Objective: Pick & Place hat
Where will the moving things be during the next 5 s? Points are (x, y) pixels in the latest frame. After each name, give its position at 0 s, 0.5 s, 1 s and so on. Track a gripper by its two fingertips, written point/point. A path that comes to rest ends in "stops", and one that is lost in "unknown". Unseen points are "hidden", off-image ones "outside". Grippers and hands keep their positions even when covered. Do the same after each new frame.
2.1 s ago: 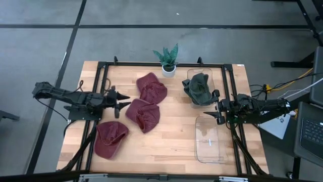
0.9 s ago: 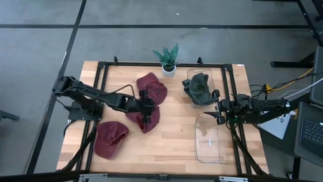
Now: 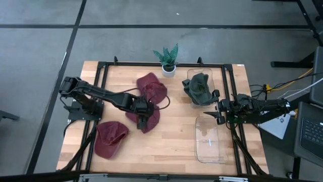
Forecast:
maroon cap: (143, 115) (143, 115) (143, 115) (143, 115) (145, 118) (145, 124) (144, 130) (143, 134) (143, 133) (145, 129) (147, 126)
robot's left gripper: (148, 112)/(148, 118) (149, 117)/(146, 124) (154, 124)/(151, 130) (160, 120)/(159, 127) (159, 120)/(157, 126) (148, 148)/(145, 150) (153, 136)/(151, 141) (144, 142)/(149, 146) (141, 143)/(147, 145) (140, 138)/(142, 140) (141, 133)/(141, 133)

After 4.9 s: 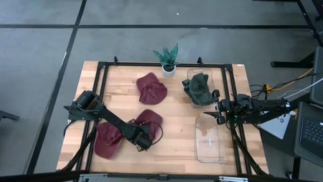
maroon cap: (147, 126) (149, 126) (150, 119) (172, 112) (193, 123) (204, 132) (203, 134) (203, 136) (204, 140) stops
robot's left gripper: (140, 135)/(140, 135) (144, 129)/(144, 129) (149, 122)/(149, 122) (170, 115)/(170, 115) (190, 124)/(190, 124) (201, 132)/(201, 132) (199, 136)/(199, 136) (197, 138)/(197, 138) (196, 140)/(196, 143) (196, 133)/(197, 141) (182, 120)/(183, 127)

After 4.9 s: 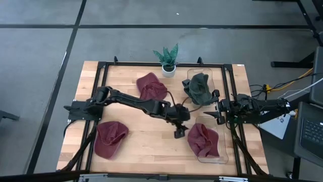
maroon cap: (152, 89) (152, 89) (152, 89) (152, 89) (153, 91) (149, 110) (145, 129) (142, 131) (143, 132) (150, 133) (158, 132)
robot's left gripper: (187, 122)/(188, 130) (163, 108)/(167, 114) (157, 93)/(155, 101) (158, 97)/(153, 102) (159, 99)/(155, 104) (157, 120)/(155, 126) (149, 141)/(148, 148) (141, 135)/(148, 139) (140, 134)/(147, 136) (148, 133)/(152, 139) (154, 132)/(151, 138)

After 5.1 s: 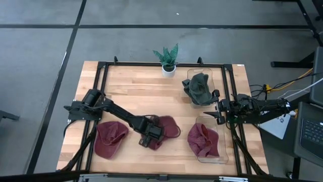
maroon cap: (160, 131) (160, 128) (160, 128) (160, 128) (160, 128) (160, 128) (161, 128) (163, 128) (164, 128) (167, 127) (168, 127)
robot's left gripper: (155, 129)/(152, 136) (155, 126)/(155, 133) (152, 129)/(155, 136) (150, 130)/(153, 137) (150, 129)/(153, 136) (149, 123)/(151, 130) (148, 124)/(151, 130) (149, 124)/(152, 131) (151, 124)/(154, 131) (153, 123)/(155, 129) (156, 126)/(156, 127)

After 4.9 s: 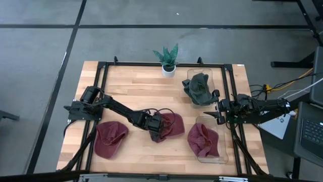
maroon cap: (167, 127) (171, 127) (163, 125) (155, 121) (161, 118) (169, 116) (181, 114) (192, 113) (198, 115) (203, 113) (212, 114)
robot's left gripper: (155, 125)/(155, 127) (161, 128)/(161, 128) (161, 127)/(161, 127) (147, 116)/(147, 116) (150, 112)/(150, 112) (162, 111)/(162, 111) (170, 102)/(170, 102) (185, 113)/(185, 113) (192, 118)/(192, 118) (194, 111)/(194, 111) (204, 111)/(204, 111)

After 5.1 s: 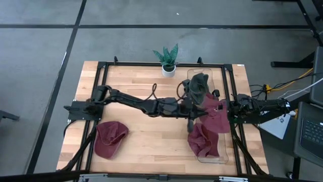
maroon cap: (215, 114) (220, 125) (216, 133) (212, 142) (207, 145) (202, 142) (199, 140) (198, 137) (196, 135) stops
robot's left gripper: (208, 112)/(208, 112) (216, 124)/(216, 124) (215, 138)/(215, 138) (215, 133)/(215, 133) (202, 146)/(202, 146) (194, 137)/(194, 137) (193, 132)/(194, 136) (194, 132)/(195, 137) (199, 124)/(200, 129) (198, 114)/(199, 119) (180, 104)/(181, 109)
robot's right gripper: (203, 113)/(202, 105) (203, 113)/(202, 105) (203, 113)/(202, 105) (203, 113)/(202, 105) (203, 113)/(202, 105) (203, 113)/(202, 105) (203, 113)/(202, 105) (203, 113)/(202, 105) (203, 113)/(202, 105) (205, 111)/(203, 105) (214, 113)/(210, 107)

